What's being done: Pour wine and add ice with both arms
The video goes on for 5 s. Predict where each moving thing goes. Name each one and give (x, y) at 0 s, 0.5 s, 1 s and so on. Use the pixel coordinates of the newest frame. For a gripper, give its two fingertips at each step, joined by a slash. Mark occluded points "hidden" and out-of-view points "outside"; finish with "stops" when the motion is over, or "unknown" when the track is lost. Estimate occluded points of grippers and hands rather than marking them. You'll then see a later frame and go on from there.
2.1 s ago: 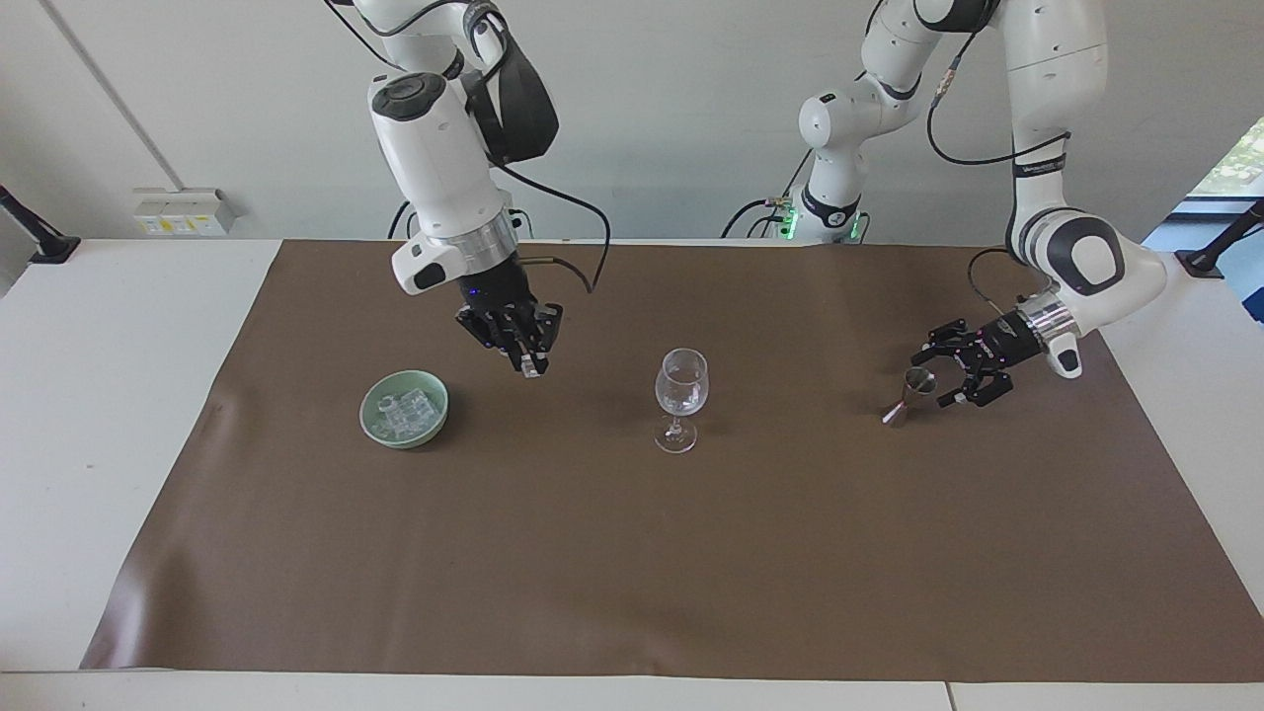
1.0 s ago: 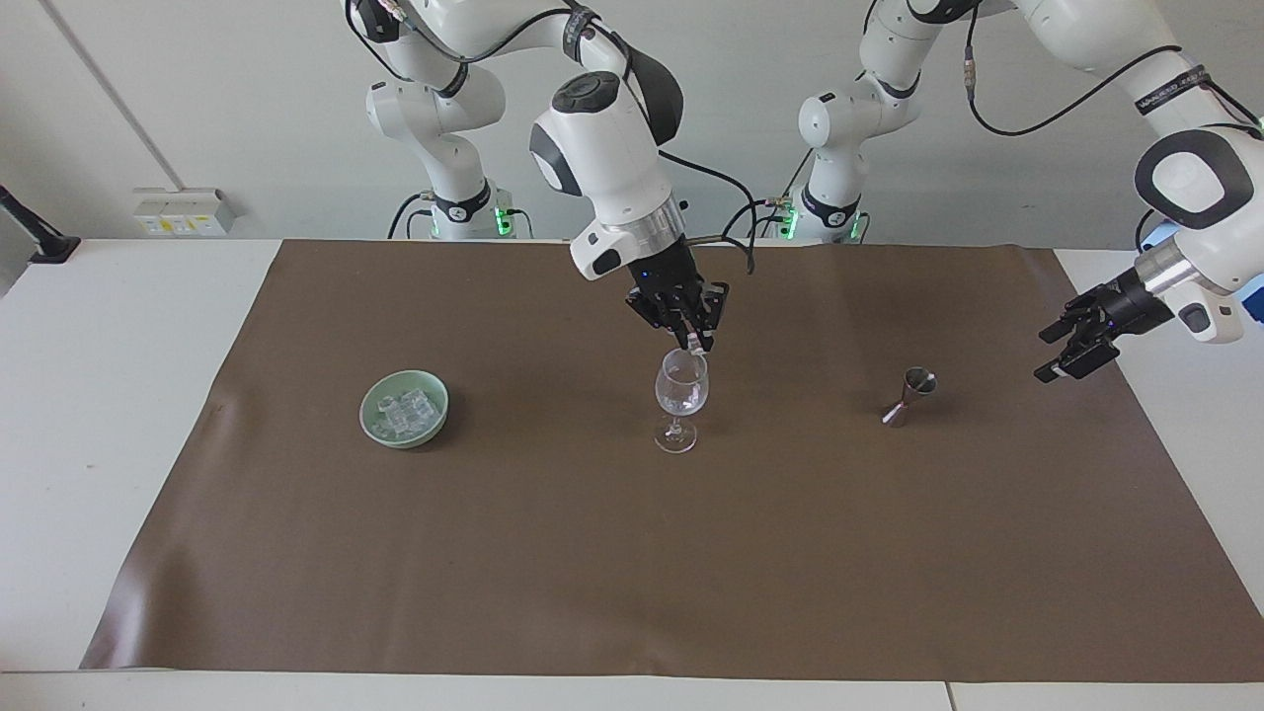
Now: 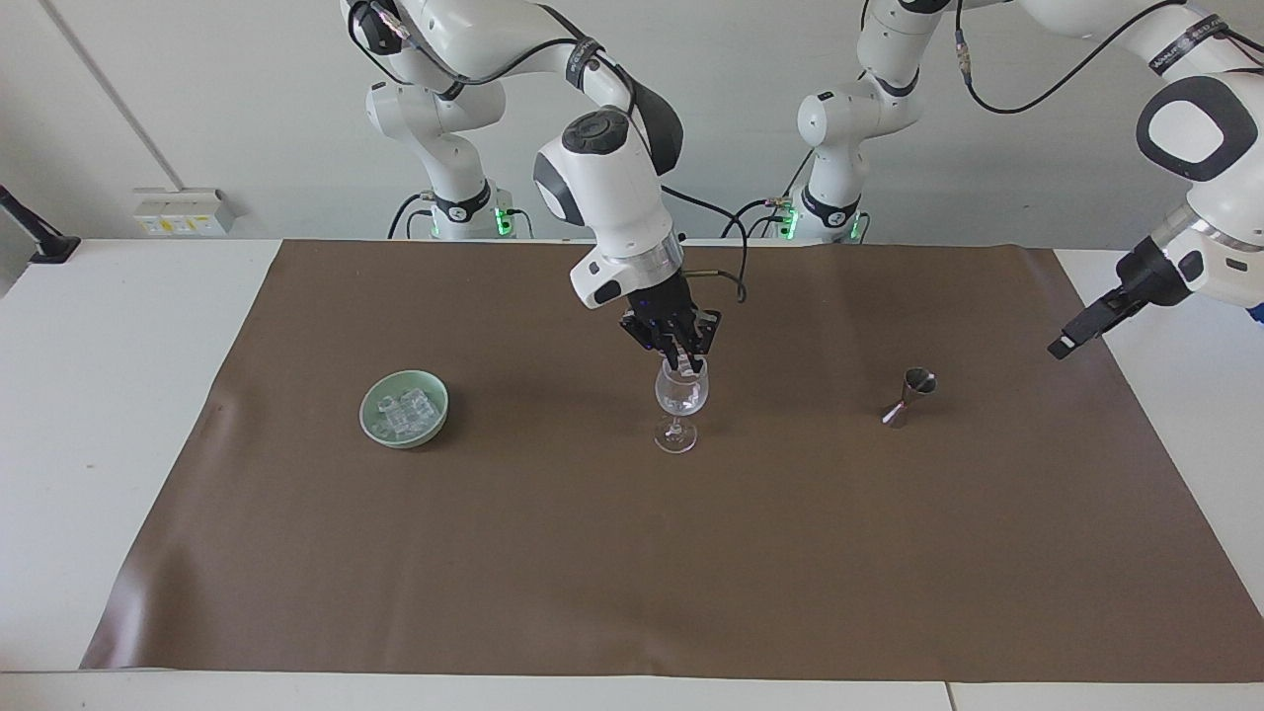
clear ice cube: (685, 365) (685, 389) stops
robot's left gripper: (1045, 343)/(1090, 330) (1023, 283)/(1080, 275) (1005, 244)/(1075, 241) (984, 245)/(1053, 244) (969, 247)/(1035, 246) (956, 241)/(1023, 242) (957, 239)/(1024, 239) (954, 237)/(1020, 238) (970, 237)/(1036, 236) stops
robot's right gripper: (676, 367)/(698, 369) (675, 365)/(699, 367) (586, 333)/(643, 341) (436, 274)/(501, 286) (379, 256)/(446, 266) (341, 240)/(408, 249) (331, 234)/(398, 243) (322, 233)/(389, 244) stops

